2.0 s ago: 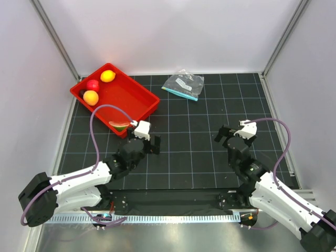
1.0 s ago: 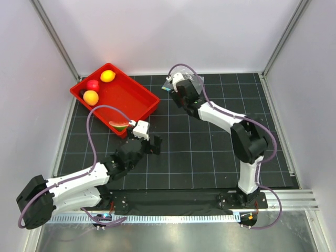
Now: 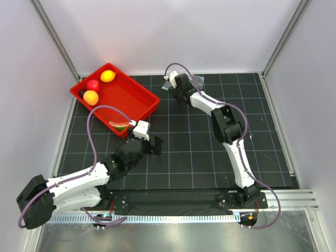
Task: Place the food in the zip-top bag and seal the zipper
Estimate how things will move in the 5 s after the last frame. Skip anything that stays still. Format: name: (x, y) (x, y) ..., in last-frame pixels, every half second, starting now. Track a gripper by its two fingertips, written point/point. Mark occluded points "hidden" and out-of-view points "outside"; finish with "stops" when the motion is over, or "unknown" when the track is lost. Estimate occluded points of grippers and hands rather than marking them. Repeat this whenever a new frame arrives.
clear zip-top bag with blue zipper: (184, 85) (185, 86) (181, 92) (179, 111) (181, 114) (179, 118) (178, 120) (177, 121) stops
left gripper: (130, 129)/(160, 138) (130, 129)/(160, 137) (128, 128)/(158, 134) (145, 124)/(161, 131) (156, 119)/(171, 128) (160, 115)/(174, 125) (165, 115)/(174, 122) (169, 119)/(171, 121) stops
right gripper: (173, 92)/(184, 93) (181, 94)/(184, 95) (181, 101)/(183, 102) (182, 119)/(183, 121) (182, 121)/(184, 123) (181, 124)/(183, 127) (180, 126)/(181, 129) (178, 127)/(180, 130) (176, 126)/(178, 131) (174, 123)/(177, 130) (172, 121)/(174, 130)

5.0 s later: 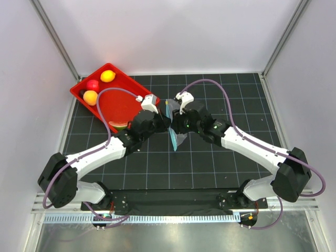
clear zip-top bag with blue zipper: (177, 123) (177, 123) (177, 124) (183, 123) (186, 135) (187, 135) (187, 134) (186, 132) (188, 130) stops
left gripper: (169, 119)/(171, 122) (169, 119)/(171, 122) (170, 120)/(172, 122) (171, 127)/(172, 129) (172, 130)/(173, 132) (173, 128)/(175, 131) (174, 127)/(175, 130) (175, 127)/(176, 129) (175, 128)/(176, 131) stops
right gripper: (172, 121)/(174, 130) (172, 122)/(174, 130) (177, 122)/(178, 126) (186, 112)/(189, 116) (189, 111)/(198, 122) (181, 121)/(185, 137) (176, 129)/(178, 140) (182, 128)/(184, 132) (188, 124)/(190, 127) (186, 117)/(189, 119) (184, 117)/(186, 119)

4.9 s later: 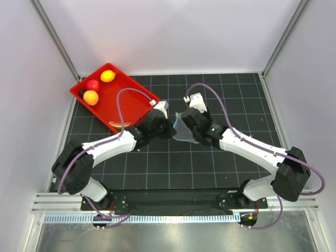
clear zip-top bag with blue zipper: (188, 128) (190, 128) (189, 124) (192, 126) (195, 126) (198, 125) (198, 123) (197, 126) stops
left gripper: (174, 131)/(175, 133) (174, 125)/(178, 132) (172, 127)/(174, 132) (172, 124)/(179, 131) (167, 117)/(181, 122) (129, 87)/(141, 103) (99, 82)/(116, 88) (89, 78)/(107, 77) (86, 93)/(107, 94) (84, 92)/(104, 93) (84, 93)/(102, 93)

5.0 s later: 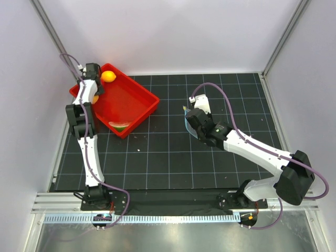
clear zip-top bag with blue zipper: (197, 126) (197, 125) (196, 125) (191, 128) (190, 130) (193, 129) (195, 132) (196, 133) (193, 132) (191, 128) (191, 129)
orange peach: (91, 97) (112, 98) (135, 100) (163, 102) (179, 111) (184, 120) (191, 131) (193, 135) (190, 134) (189, 132) (195, 135)
left gripper: (85, 93)/(102, 93) (106, 96)/(122, 95) (129, 98)/(144, 98) (158, 94)/(172, 105) (173, 101)/(187, 114) (180, 111)/(191, 124) (181, 113)/(191, 127) (178, 113)/(188, 127) (176, 124)/(181, 132) (176, 129)/(177, 133) (174, 128)/(176, 130)
right gripper: (187, 117)/(190, 119) (188, 116)/(190, 118) (188, 116)/(191, 118) (189, 117)/(191, 119) (191, 121)/(193, 124) (194, 125)/(197, 127) (196, 126)/(198, 128) (197, 125)/(199, 127) (197, 124)/(199, 127) (200, 123)/(201, 125) (203, 125)/(205, 127)

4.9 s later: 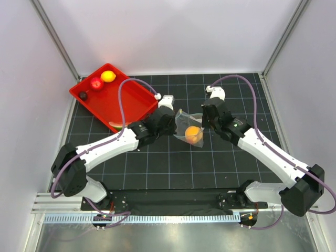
clear zip-top bag with blue zipper: (190, 129) (201, 131) (196, 131) (198, 132) (204, 131) stops
red plastic tray: (115, 100) (115, 100) (115, 100) (115, 100) (129, 115) (135, 122) stops
orange peach: (193, 134) (208, 137) (199, 140) (203, 139) (209, 138) (211, 137) (210, 137) stops
yellow lemon: (108, 77) (108, 77) (108, 77) (108, 77) (118, 93) (127, 107) (137, 118) (150, 120) (150, 112) (149, 111) (148, 111)
red apple: (97, 83) (97, 83) (97, 83) (97, 83) (108, 103) (125, 121) (144, 131) (159, 131) (167, 127) stops
small dark plum: (83, 96) (83, 96) (83, 96) (83, 96) (96, 115) hidden hidden hidden hidden hidden hidden
watermelon slice: (120, 125) (120, 125) (120, 125) (120, 125) (142, 142) (152, 149) stops
left gripper: (174, 130)/(175, 133) (168, 112)/(182, 111) (126, 89)/(140, 85) (135, 105)/(149, 103) (155, 123)/(166, 124) (148, 116)/(161, 118) (135, 110)/(151, 110) (135, 114)/(151, 114) (141, 113)/(158, 113) (141, 109)/(159, 109) (140, 108)/(159, 108)
right gripper: (203, 124)/(205, 127) (204, 127)/(206, 129) (205, 129)/(207, 131) (206, 130)/(208, 132) (211, 130)/(213, 132) stops

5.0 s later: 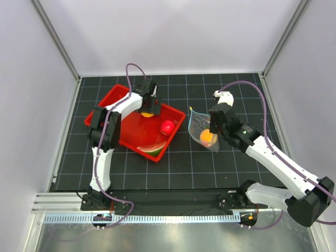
clear zip-top bag with blue zipper: (204, 131) (202, 132) (199, 133) (199, 134) (199, 135) (200, 137) stops
orange peach: (208, 138) (207, 138) (204, 139) (201, 140) (204, 141) (207, 142) stops
yellow lemon: (148, 111) (149, 112) (173, 112) (189, 116) (193, 129) (195, 138) (197, 141) stops
red apple: (167, 128) (166, 130) (167, 129) (167, 129) (167, 129) (167, 129) (166, 130) (166, 129) (166, 127) (166, 124) (167, 114)
left gripper: (140, 108)/(159, 108) (141, 109)/(158, 109) (166, 110)/(181, 111) (183, 115)/(197, 117) (184, 118)/(200, 119) (180, 117)/(197, 119) (168, 116)/(184, 118) (161, 118)/(176, 120) (160, 121)/(176, 122) (159, 122)/(175, 123) (159, 113)/(174, 114)

